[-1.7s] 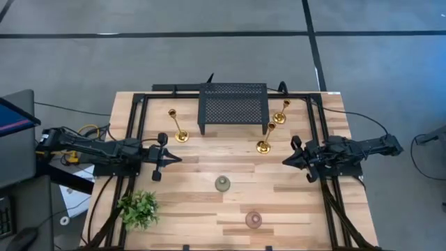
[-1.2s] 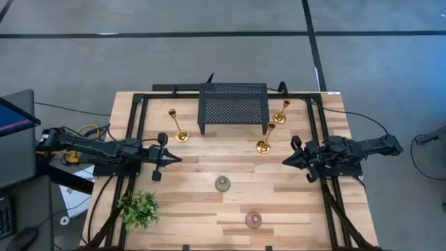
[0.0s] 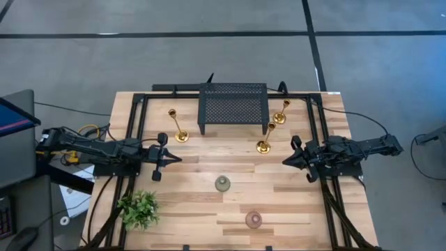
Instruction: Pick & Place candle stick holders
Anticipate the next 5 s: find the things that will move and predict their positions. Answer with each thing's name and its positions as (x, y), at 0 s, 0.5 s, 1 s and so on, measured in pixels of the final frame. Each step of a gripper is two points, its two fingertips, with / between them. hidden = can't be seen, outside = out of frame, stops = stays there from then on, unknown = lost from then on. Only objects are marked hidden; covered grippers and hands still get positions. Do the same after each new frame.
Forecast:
robot's left gripper: (183, 160)/(182, 161) (182, 160)/(182, 160) (182, 159)/(182, 160) (182, 159)/(182, 160) (181, 139)/(181, 140) (176, 130)/(176, 130) (172, 126)/(172, 127) (172, 124)/(176, 129) (174, 121)/(182, 129) (174, 118)/(181, 125) (177, 119)/(181, 122)

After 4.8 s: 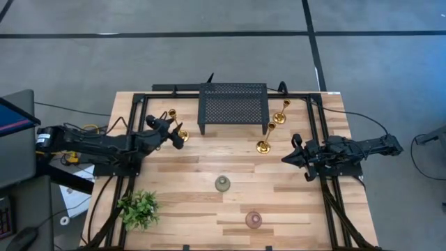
tall gold candlestick holder: (178, 127) (179, 127) (179, 128) (180, 122) (180, 98) (197, 90) (214, 81) (220, 78) stops
robot's left gripper: (176, 118)/(182, 123) (180, 121)/(182, 122) (180, 121)/(181, 122) (181, 115)/(182, 115) (179, 90)/(180, 90) (211, 71)/(211, 72) (219, 68)/(219, 68) (221, 70)/(221, 70) stops

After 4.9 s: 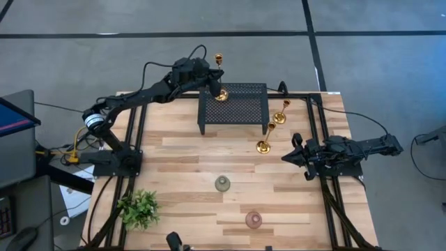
robot's left gripper: (221, 71)/(222, 72) (225, 75)/(227, 76) (220, 68)/(225, 73) (209, 70)/(214, 77) (198, 92)/(198, 94) (194, 108)/(194, 108) (185, 121)/(185, 121) (187, 133)/(187, 134) stops
robot's right gripper: (282, 158)/(282, 158) (282, 158)/(282, 158) (282, 159)/(282, 159) (282, 159)/(282, 159) (282, 158)/(282, 158) (281, 150)/(281, 150) (281, 150)/(281, 150) (280, 145)/(280, 144) (276, 144)/(278, 136) (273, 141)/(277, 133) (270, 137)/(274, 129)

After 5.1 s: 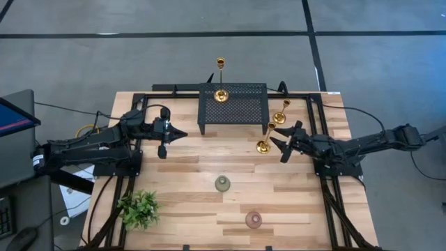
tall gold candlestick holder: (266, 139) (266, 139) (266, 140) (263, 143) (257, 141) (255, 111) (247, 91) (248, 82) stops
robot's right gripper: (269, 137)/(273, 129) (264, 136)/(268, 129) (265, 133)/(266, 132) (264, 137)/(264, 137) (254, 135)/(254, 135) (255, 103)/(255, 103) (245, 81)/(245, 81) (248, 71)/(248, 71) (246, 72)/(246, 72) (247, 72)/(248, 71) (246, 79)/(250, 71)

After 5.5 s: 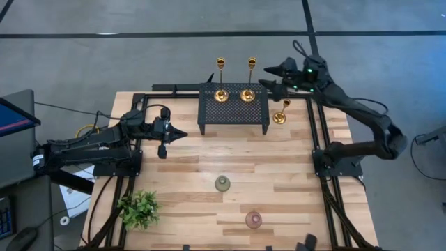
robot's right gripper: (259, 80)/(264, 70) (276, 104)/(279, 92) (279, 122)/(282, 112) (282, 130)/(283, 126) (274, 130)/(275, 128) (282, 125)/(282, 124) (283, 127)/(283, 127) (282, 129)/(282, 129) (281, 133)/(281, 133) (284, 127)/(287, 125) (283, 122)/(289, 119)

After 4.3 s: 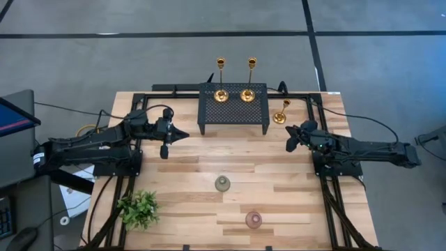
short gold candlestick holder: (282, 113) (282, 113) (282, 113) (282, 113) (282, 112) (283, 111) (283, 109) (290, 102) (283, 100) (256, 107) (240, 105)
robot's right gripper: (285, 127)/(286, 127) (284, 123)/(290, 120) (283, 118)/(288, 116) (279, 116)/(285, 113) (278, 111)/(285, 108) (275, 108)/(279, 106) (279, 105)/(279, 104) (289, 97)/(289, 97) (282, 95)/(282, 95) (254, 101)/(254, 101) (235, 98)/(235, 98)

